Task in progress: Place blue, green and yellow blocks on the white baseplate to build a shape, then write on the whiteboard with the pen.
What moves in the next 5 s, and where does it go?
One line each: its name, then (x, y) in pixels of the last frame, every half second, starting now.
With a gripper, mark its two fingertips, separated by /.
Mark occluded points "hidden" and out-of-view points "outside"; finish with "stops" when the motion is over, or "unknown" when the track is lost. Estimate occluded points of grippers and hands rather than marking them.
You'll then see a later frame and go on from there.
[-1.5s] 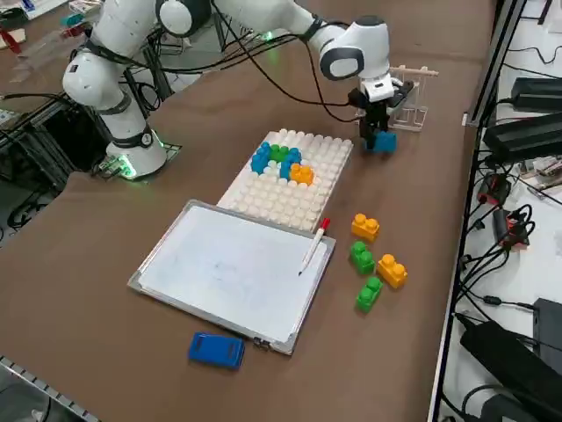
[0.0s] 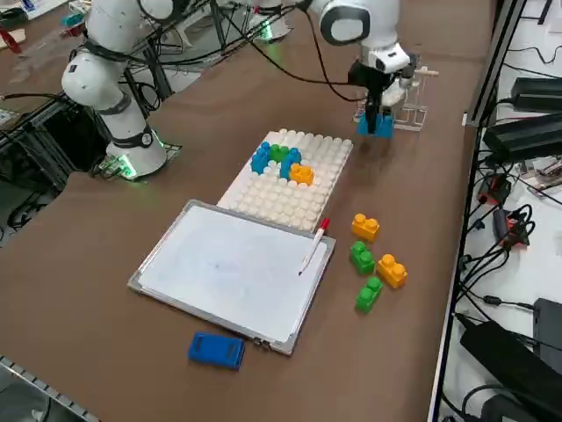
long blue block: (375, 126) (357, 131) (339, 136) (328, 143) (323, 152) (318, 161) (319, 162) (319, 162) (320, 164) stops
gripper: (372, 132)/(374, 124) (359, 138)/(356, 129) (344, 145)/(336, 137) (331, 146)/(319, 141) (332, 155)/(318, 153) (325, 166)/(312, 164) (326, 167)/(313, 165) (327, 166)/(314, 165) (327, 168)/(314, 166) stops

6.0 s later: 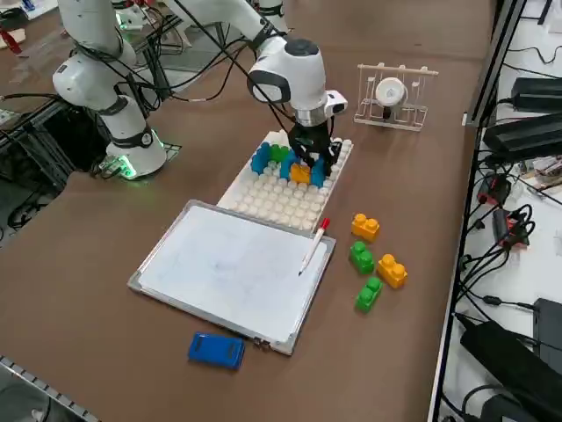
gripper: (327, 175)/(314, 173) (327, 175)/(314, 173) (327, 175)/(314, 173) (328, 176)/(314, 173) (330, 178)/(313, 175) (333, 177)/(313, 174) (342, 166)/(314, 162) (343, 151)/(315, 146) (340, 130)/(314, 120) (336, 139)/(312, 127) (324, 165)/(303, 150)

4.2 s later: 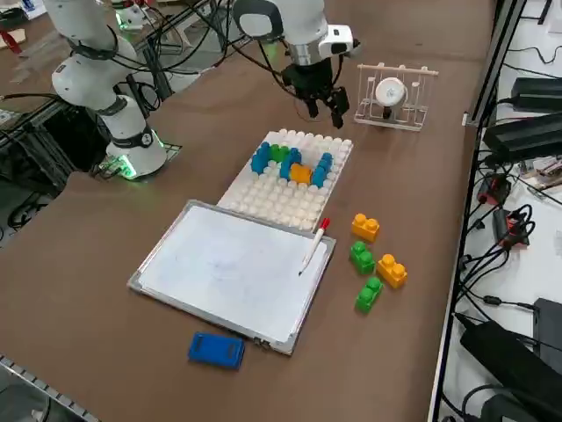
gripper: (339, 128)/(314, 117) (331, 152)/(308, 139) (318, 175)/(301, 157) (313, 203)/(303, 180) (319, 218)/(299, 200) (320, 224)/(290, 212) (327, 231)/(294, 222) (333, 242)/(301, 233) (338, 242)/(305, 234) stops

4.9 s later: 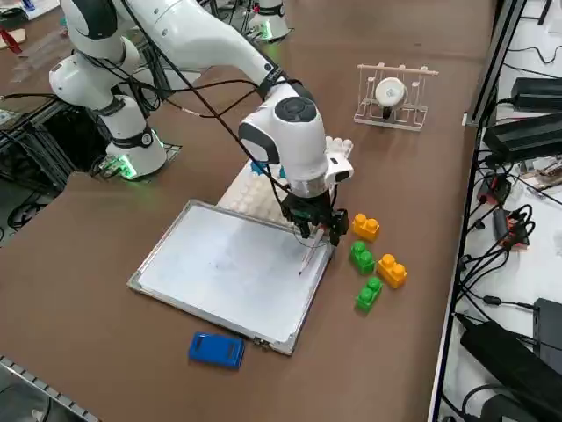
white pen with red cap: (314, 246) (316, 247) (317, 248) (319, 249) (305, 238) (291, 227) (276, 215) (260, 200) (248, 204) (236, 207) (230, 214)
gripper: (335, 244)/(306, 236) (332, 245)/(307, 238) (326, 244)/(316, 241) (324, 243)/(318, 242) (325, 238)/(319, 236) (313, 222)/(307, 220) (279, 206)/(273, 204) (266, 194)/(261, 192) (251, 190)/(245, 189) (240, 198)/(234, 196) (231, 214)/(226, 212)

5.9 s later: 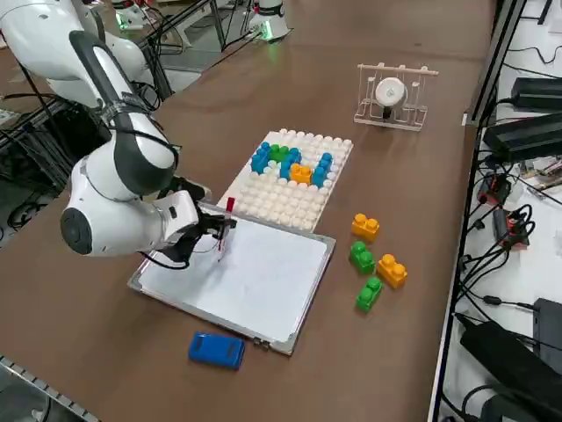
white pen with red cap: (225, 229) (237, 223) (249, 218) (264, 213) (275, 213) (274, 215) (264, 215) (250, 218) (233, 222) (228, 222) (236, 218)
gripper: (231, 223)/(226, 220) (244, 217)/(239, 215) (254, 212)/(248, 210) (268, 206)/(263, 204) (282, 205)/(276, 203) (284, 211)/(279, 210) (282, 205)/(276, 204) (246, 213)/(241, 211) (229, 219)/(224, 217) (233, 216)/(228, 214) (241, 211)/(236, 209)

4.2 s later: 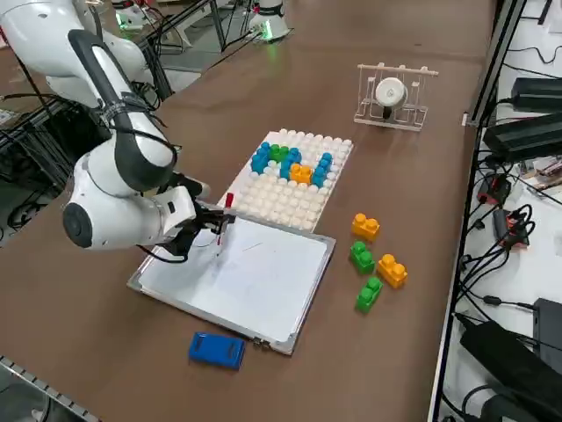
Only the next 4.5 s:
white pen with red cap: (224, 224) (232, 220) (240, 216) (247, 216) (250, 220) (250, 224) (250, 228) (256, 225) (264, 220) (270, 215)
gripper: (230, 218)/(225, 215) (236, 213)/(231, 211) (246, 208)/(241, 206) (254, 209)/(248, 207) (257, 213)/(251, 211) (255, 221)/(249, 219) (256, 223)/(250, 221) (270, 211)/(264, 210) (283, 200)/(278, 199) (267, 208)/(261, 207)

